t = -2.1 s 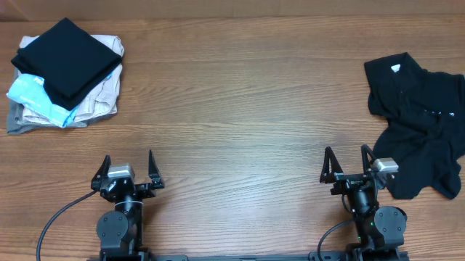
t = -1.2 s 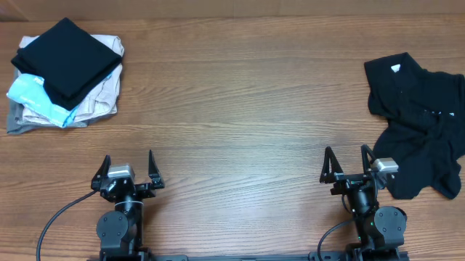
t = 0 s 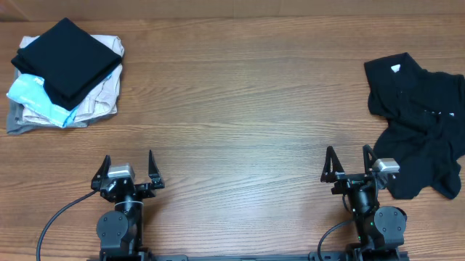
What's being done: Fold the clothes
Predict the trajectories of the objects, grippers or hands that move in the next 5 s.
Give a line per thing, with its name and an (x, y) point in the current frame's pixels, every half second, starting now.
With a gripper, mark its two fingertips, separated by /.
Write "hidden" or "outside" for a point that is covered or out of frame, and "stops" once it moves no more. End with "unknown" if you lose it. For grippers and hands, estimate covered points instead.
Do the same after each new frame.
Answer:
black polo shirt with white logo: (421, 123) (421, 123) (421, 123) (421, 123) (421, 123) (421, 123) (421, 123) (421, 123) (416, 123) (395, 120) (361, 116)
robot's right gripper: (328, 149)/(362, 147) (335, 146)/(371, 143) (369, 101)/(414, 104) (354, 66)/(398, 73) (387, 92)/(396, 95) (367, 101)/(380, 106) (371, 102)/(388, 107) (370, 108)/(385, 112) (371, 114)/(371, 114) (288, 110)/(289, 110) (270, 113)/(272, 113)

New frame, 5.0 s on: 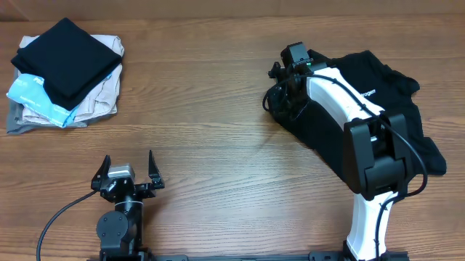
black polo shirt with white logo: (361, 116) (348, 116) (315, 116) (294, 117) (293, 117) (292, 117) (288, 113) (285, 105) (285, 103) (284, 106) (281, 104)
robot's right gripper: (270, 113)/(272, 113) (250, 97)/(250, 97) (180, 106)/(197, 106) (264, 86)/(291, 98) (305, 138)/(334, 155) (320, 163)/(347, 185) (338, 170)/(338, 171) (349, 126)/(349, 127) (347, 129)/(348, 129) (320, 143)/(321, 143) (352, 117)/(353, 118)

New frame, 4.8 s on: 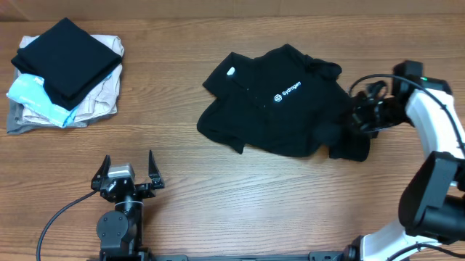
black polo shirt with white logo: (281, 104) (280, 103) (280, 104) (280, 104) (280, 104) (280, 104) (280, 104) (280, 104) (279, 109) (274, 118) (276, 108)
robot's left gripper: (108, 158)/(148, 152) (108, 158)/(148, 152) (108, 158)/(148, 152) (109, 150)/(150, 147) (124, 143)/(165, 146) (172, 124)/(203, 128) (193, 129)/(210, 133) (191, 123)/(208, 127) (194, 139)/(195, 139) (185, 136)/(185, 136) (199, 91)/(199, 91)
robot's right gripper: (335, 120)/(336, 121) (353, 128)/(353, 129) (353, 134)/(353, 135) (353, 133)/(354, 133) (354, 132)/(355, 133) (354, 131)/(356, 132) (354, 131)/(356, 132) (354, 130)/(356, 132) (355, 131)/(356, 132) (351, 139)/(352, 140) (356, 107)/(357, 108)

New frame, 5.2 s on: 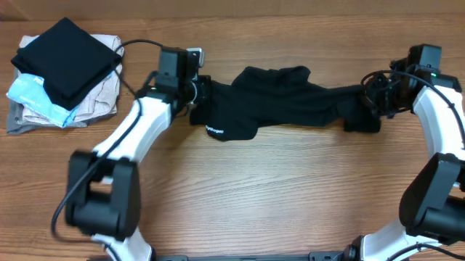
black polo shirt with white logo: (278, 102) (280, 101) (280, 101) (280, 101) (279, 101) (278, 101) (276, 101) (277, 103) (285, 108) (293, 113) (294, 113)
robot's left gripper: (208, 84)/(208, 84) (209, 74)/(222, 74) (188, 88)/(207, 88) (188, 98)/(206, 97) (187, 98)/(206, 98) (186, 102)/(206, 101) (185, 104)/(206, 104) (185, 105)/(206, 104) (185, 105)/(206, 104) stops
robot's right gripper: (356, 97)/(357, 97) (341, 79)/(365, 95) (349, 108)/(364, 121) (338, 109)/(346, 119) (341, 111)/(341, 111) (343, 86)/(343, 86) (337, 99)/(338, 99) (344, 123)/(344, 123) (343, 126)/(343, 126) (358, 143)/(358, 143) (350, 138)/(350, 138)

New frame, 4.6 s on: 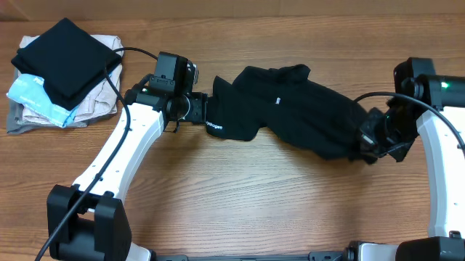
black polo shirt with white logo: (295, 114) (293, 113) (291, 111) (289, 108) stops
robot's right gripper: (359, 150)/(359, 151) (349, 136)/(349, 137) (332, 113)/(333, 113) (321, 81)/(338, 92) (355, 95)/(366, 106) (340, 115)/(348, 127) (338, 117)/(346, 129) (339, 118)/(343, 124) (337, 115)/(342, 124) (338, 112)/(344, 123) (344, 112)/(351, 122)

